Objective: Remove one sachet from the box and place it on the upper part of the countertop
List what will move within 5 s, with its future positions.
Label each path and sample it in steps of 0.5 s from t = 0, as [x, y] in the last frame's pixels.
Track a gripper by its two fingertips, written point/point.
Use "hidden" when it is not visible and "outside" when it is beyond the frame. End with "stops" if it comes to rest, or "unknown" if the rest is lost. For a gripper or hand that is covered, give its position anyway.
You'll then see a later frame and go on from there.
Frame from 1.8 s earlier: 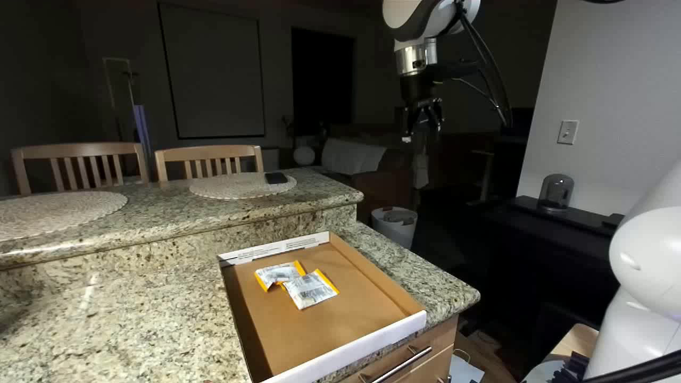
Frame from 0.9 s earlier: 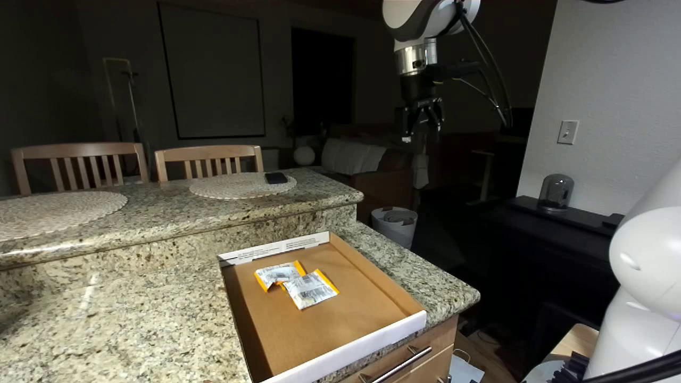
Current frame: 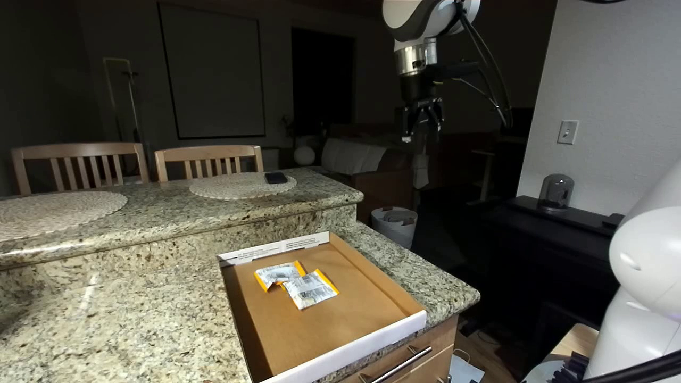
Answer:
gripper: [435, 143]/[412, 152] [435, 143]/[412, 152] [435, 143]/[412, 152] [404, 148]/[384, 159] [353, 167]/[335, 173] [308, 211]/[292, 223] [299, 242]/[280, 259] [279, 257]/[256, 276] [278, 262]/[255, 283] [275, 265]/[261, 277] [270, 270]/[268, 272]

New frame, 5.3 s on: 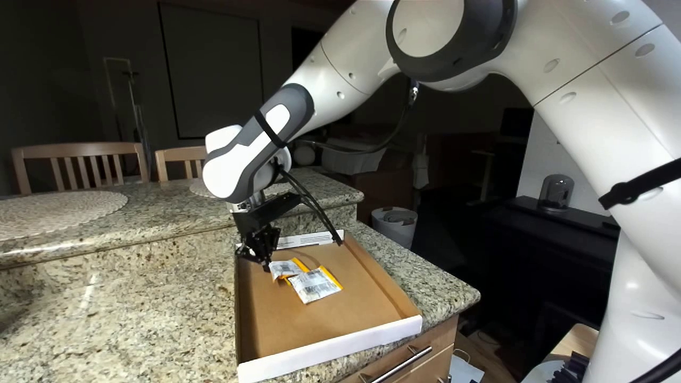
white and yellow sachet: [287, 269] [283, 260] [279, 233] [273, 202] [262, 166] [260, 160] [263, 163] [272, 173] [271, 179] [267, 195] [266, 196]
gripper: [270, 269]/[269, 270] [269, 258]/[268, 259] [266, 228]/[264, 229] [261, 191]/[260, 192] [251, 153]/[250, 153] [250, 148]/[249, 148] [252, 148]/[251, 148] [263, 162]/[262, 162] [265, 152]/[263, 152] [269, 137]/[253, 141] [278, 137]/[250, 145]

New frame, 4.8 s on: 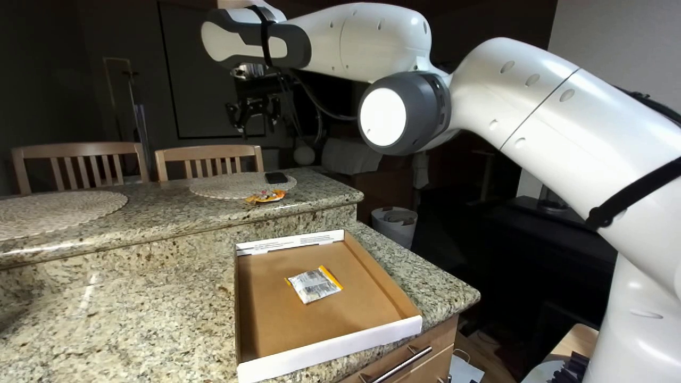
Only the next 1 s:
gripper: [272, 132]/[248, 138] [289, 146]/[262, 156] [312, 148]/[283, 157]

